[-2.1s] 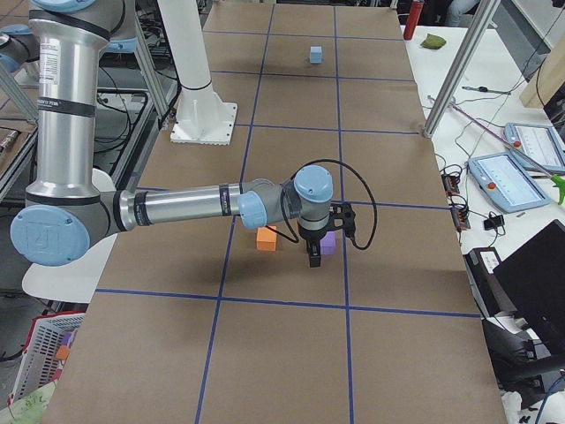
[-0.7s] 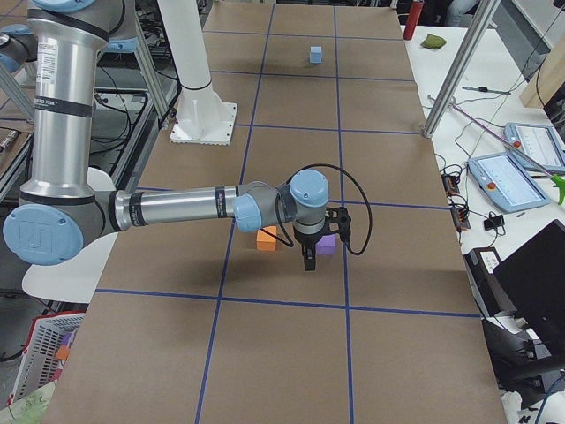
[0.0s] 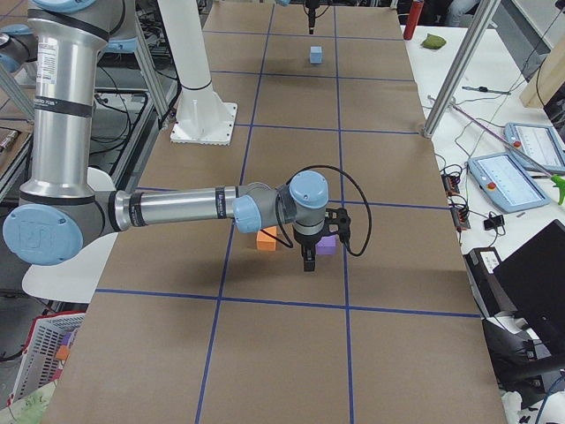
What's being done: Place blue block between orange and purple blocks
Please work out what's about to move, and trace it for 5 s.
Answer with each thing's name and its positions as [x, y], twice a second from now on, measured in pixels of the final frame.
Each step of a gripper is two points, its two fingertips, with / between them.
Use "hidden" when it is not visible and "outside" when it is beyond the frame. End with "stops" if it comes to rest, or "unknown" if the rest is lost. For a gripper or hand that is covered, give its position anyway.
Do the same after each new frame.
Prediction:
light blue block: [316, 55] [316, 55] [316, 55] [314, 62] [309, 83] [304, 103] [302, 122] [300, 140] stops
robot's left gripper: [308, 29]/[309, 36] [309, 44]/[310, 52] [312, 52]/[312, 60] [315, 59]/[314, 64] [320, 71]/[319, 75] [302, 104]/[300, 111] [298, 133]/[297, 142] [297, 140]/[296, 150] [300, 135]/[299, 149] [305, 111]/[305, 123] [304, 75]/[303, 86]
robot's right gripper: [306, 239]/[308, 266] [306, 240]/[308, 268] [306, 240]/[309, 268] [307, 239]/[309, 267] [307, 239]/[309, 267] [307, 239]/[310, 267] [307, 238]/[310, 266] [308, 237]/[311, 264] [310, 234]/[313, 262] [316, 219]/[321, 245] [315, 169]/[317, 192]

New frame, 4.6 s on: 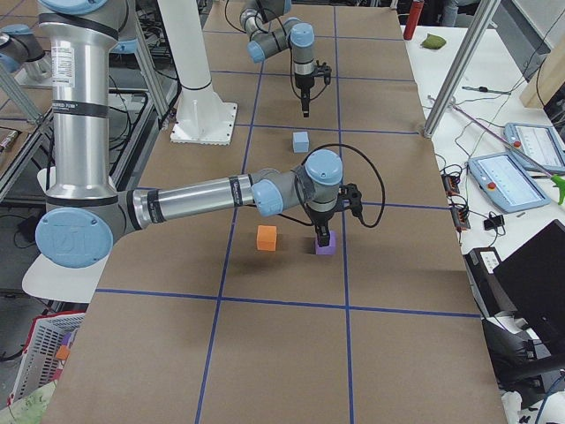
robot's left gripper: [305, 106]/[304, 118] [305, 72]/[304, 82] [308, 56]/[306, 66] [305, 53]/[304, 64] stops
robot's right gripper: [316, 214]/[321, 240] [314, 163]/[316, 186] [300, 128]/[299, 147] [297, 126]/[296, 144] [301, 130]/[301, 146] [301, 132]/[303, 148] [299, 131]/[303, 146] [301, 131]/[304, 146] stops

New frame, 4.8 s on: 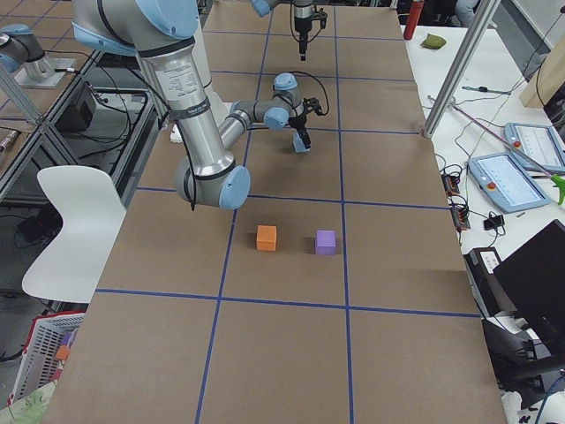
light blue block: [302, 142] [304, 141] [306, 144] [299, 176] [292, 208] [292, 223] [294, 230] [297, 238] stops
robot's right gripper: [301, 135]/[308, 148] [303, 138]/[308, 147] [307, 140]/[312, 150] [305, 173]/[307, 185] [297, 206]/[295, 220] [295, 221]/[294, 236] [297, 230]/[296, 245] [300, 232]/[300, 246] stops

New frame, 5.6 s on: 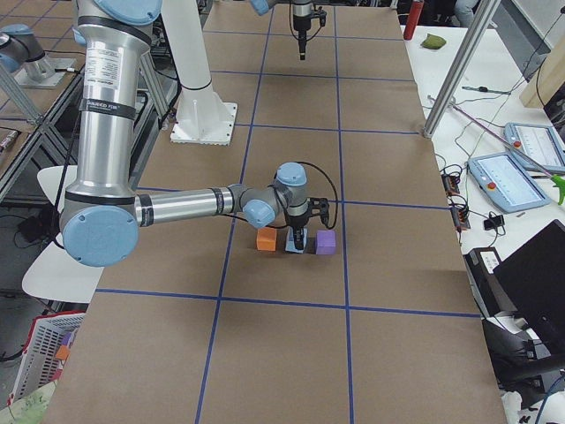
robot's left gripper: [302, 53]/[301, 62] [301, 53]/[301, 62] [301, 51]/[301, 61] [306, 38]/[304, 47] [317, 10]/[313, 19] outside outside outside outside stops
robot's right gripper: [300, 235]/[300, 249] [300, 231]/[300, 251] [303, 221]/[304, 242] [315, 214]/[315, 239] [320, 222]/[321, 250] [316, 235]/[317, 265] [304, 246]/[305, 276] [301, 243]/[302, 273] [300, 241]/[302, 270] [305, 240]/[308, 269] [300, 248]/[303, 276]

